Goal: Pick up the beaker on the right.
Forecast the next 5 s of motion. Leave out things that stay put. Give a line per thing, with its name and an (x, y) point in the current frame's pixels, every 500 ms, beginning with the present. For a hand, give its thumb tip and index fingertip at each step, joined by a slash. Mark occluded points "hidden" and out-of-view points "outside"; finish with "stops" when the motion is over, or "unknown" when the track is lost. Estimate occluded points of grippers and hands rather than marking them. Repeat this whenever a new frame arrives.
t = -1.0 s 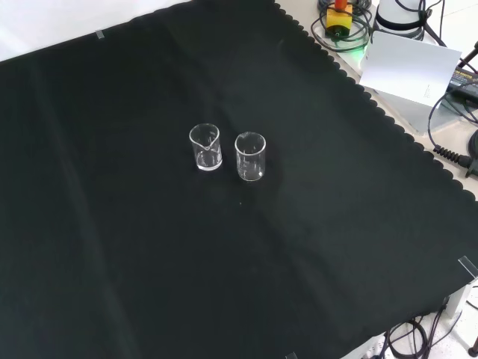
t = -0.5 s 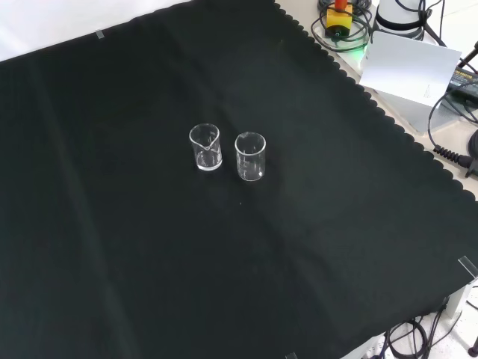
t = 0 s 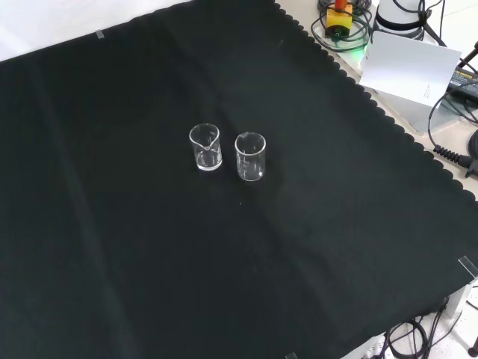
white five-fingered robot hand: outside outside outside (215, 42)/(162, 31) (208, 64)/(155, 53) (207, 63)/(148, 51) (214, 91)/(158, 92) (220, 112)/(168, 122) (224, 122)/(173, 131) (227, 133)/(177, 140) (229, 138)/(178, 145)

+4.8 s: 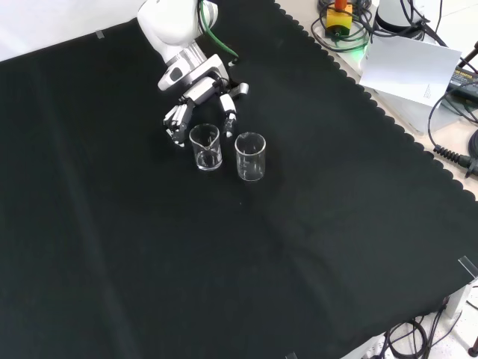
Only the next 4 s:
clear glass beaker: (206, 147) (206, 147) (206, 147) (206, 147) (206, 147) (204, 144) (201, 136) (204, 118) (209, 99)
white five-fingered robot hand: (229, 136)/(178, 144) (230, 141)/(178, 148) (229, 144)/(178, 150) (228, 148)/(182, 152) (226, 151)/(185, 154) (224, 150)/(186, 152) (222, 143)/(183, 144) (225, 126)/(186, 127) (230, 108)/(190, 107)

